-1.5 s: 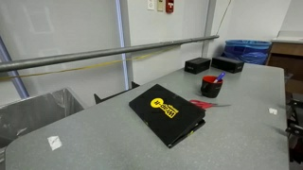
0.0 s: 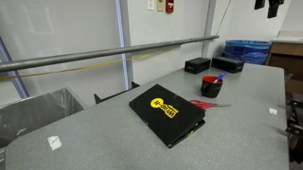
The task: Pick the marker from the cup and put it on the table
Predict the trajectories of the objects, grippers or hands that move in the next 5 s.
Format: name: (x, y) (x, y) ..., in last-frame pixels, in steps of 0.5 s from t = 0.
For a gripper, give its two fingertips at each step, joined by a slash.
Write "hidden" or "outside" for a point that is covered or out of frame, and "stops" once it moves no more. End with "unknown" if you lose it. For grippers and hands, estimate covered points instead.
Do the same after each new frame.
white marker with blue cap: (216, 81) (216, 81) (216, 81) (216, 81) (216, 81) (216, 81) (216, 81) (216, 81) (216, 81) (216, 80) (218, 68)
gripper: (272, 17)/(260, 9) (268, 18)/(256, 11) (243, 48)/(229, 46) (239, 62)/(224, 62) (238, 64)/(224, 64) (235, 70)/(220, 70) (231, 73)/(217, 73) (230, 74)/(217, 72) (228, 75)/(224, 74) (226, 72)/(224, 71) (225, 57)/(224, 57)

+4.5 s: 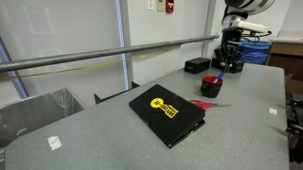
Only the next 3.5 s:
white marker with blue cap: (216, 81) (218, 70) (223, 51) (222, 63) (221, 74) (220, 82) hidden hidden
gripper: (226, 72)/(224, 72) (225, 59)/(224, 59) (234, 39)/(232, 39) (241, 55)/(239, 55) (230, 69)/(228, 69) (215, 71)/(213, 71) (214, 68)/(202, 69) (215, 67)/(200, 67)

